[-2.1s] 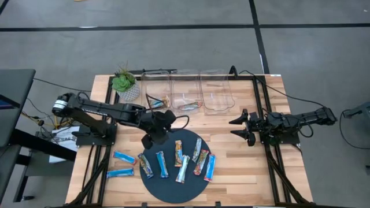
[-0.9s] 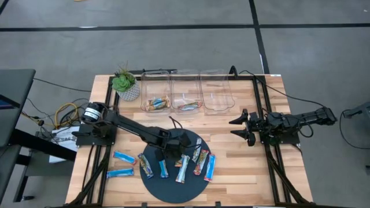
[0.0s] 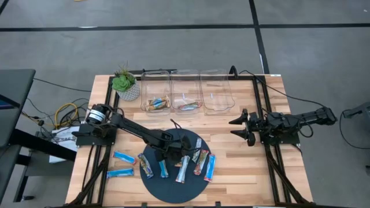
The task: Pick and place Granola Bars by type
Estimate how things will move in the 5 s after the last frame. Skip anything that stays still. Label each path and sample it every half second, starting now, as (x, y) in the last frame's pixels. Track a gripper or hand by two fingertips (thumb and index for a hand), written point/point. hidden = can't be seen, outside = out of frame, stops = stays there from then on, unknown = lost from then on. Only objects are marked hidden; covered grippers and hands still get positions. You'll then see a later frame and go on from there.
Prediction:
gold granola bar: (179, 153) (179, 153) (180, 154) (186, 146) (192, 137) (195, 132) hidden hidden hidden hidden hidden
human hand: outside outside outside outside outside outside outside outside outside (122, 14)/(119, 18) (181, 24)/(177, 27)
robot's left gripper: (182, 151)/(175, 154) (179, 154)/(175, 156) (178, 155)/(177, 155) (186, 149)/(185, 150) (194, 137)/(194, 138) (200, 127)/(199, 129) (191, 103)/(190, 104) (171, 84)/(171, 86) (159, 85)/(159, 86) (155, 89)/(155, 90) (157, 94)/(157, 95)

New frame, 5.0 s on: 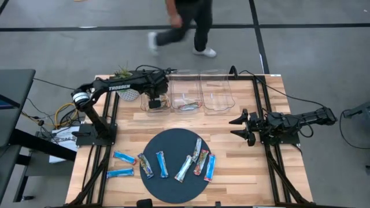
human hand: (181, 24)/(177, 27) (240, 58)/(234, 60) (298, 91)/(291, 92) (317, 119)/(311, 120) outside outside outside outside outside outside outside
robot's left gripper: (157, 94)/(157, 95) (157, 93)/(158, 94) (158, 92)/(159, 96) (164, 89)/(165, 93) (170, 99)/(170, 104) (172, 125)/(170, 130) (161, 144)/(157, 148) (152, 152)/(148, 155) (138, 156)/(136, 160) (128, 156)/(127, 161) (127, 156)/(127, 161)

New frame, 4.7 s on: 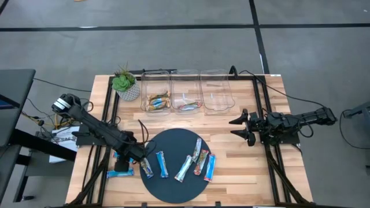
blue granola bar: (124, 157) (124, 157) (124, 157) (125, 158) (125, 159) (124, 159) (127, 159) (135, 153) (152, 140) (162, 127) (170, 114)
robot's left gripper: (125, 153)/(124, 158) (127, 155)/(127, 162) (126, 154)/(125, 163) (128, 155)/(127, 162) (130, 158)/(129, 164) (130, 159)/(130, 162) (133, 159)/(134, 161) (139, 153)/(139, 156) (157, 137)/(157, 139) (168, 120)/(168, 122) (169, 109)/(170, 111)

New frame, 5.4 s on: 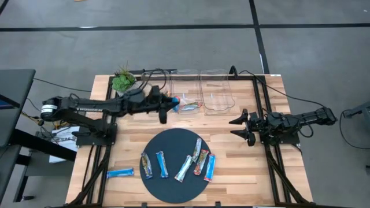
blue granola bar: (176, 104) (181, 99) (187, 94) (186, 97) (185, 100) (185, 100) (186, 100) (186, 100) hidden (186, 100) (186, 100)
robot's left gripper: (179, 100)/(180, 102) (188, 91)/(189, 94) (193, 91)/(194, 93) (190, 95)/(191, 97) (189, 98)/(190, 100) (189, 99)/(190, 102) (190, 97)/(192, 101) (200, 92)/(201, 96) (202, 105)/(203, 110) (200, 129)/(201, 134) (192, 143)/(193, 148)

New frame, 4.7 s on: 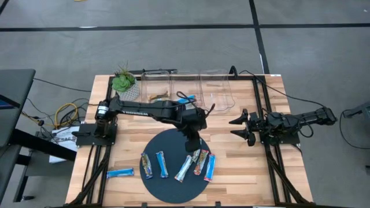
white and pale blue granola bar: (184, 169) (184, 169) (184, 169) (184, 169) (184, 169) (184, 169) (184, 169) (185, 169) (186, 169) (187, 167) (191, 160)
robot's left gripper: (199, 137)/(200, 142) (187, 148)/(187, 153) (181, 144)/(185, 148) (179, 157)/(183, 161) (180, 162)/(186, 167) (183, 166)/(189, 171) (182, 166)/(188, 171) (182, 167)/(188, 173) (183, 168)/(187, 171) (185, 167)/(187, 169) (192, 156)/(194, 158)

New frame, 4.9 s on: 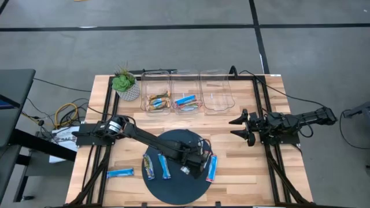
white and pale blue granola bar: (191, 161) (191, 154) (191, 149) (191, 149) (191, 149) (191, 149) (191, 149) (191, 149) (193, 150) (204, 146) (217, 133)
robot's left gripper: (191, 160)/(193, 162) (194, 138)/(196, 140) (193, 135)/(194, 137) (194, 141)/(195, 146) (195, 145)/(194, 154) (192, 144)/(192, 153) (192, 145)/(192, 154) (192, 147)/(191, 152) (193, 149)/(193, 150) (205, 146)/(205, 147) (222, 132)/(222, 133)

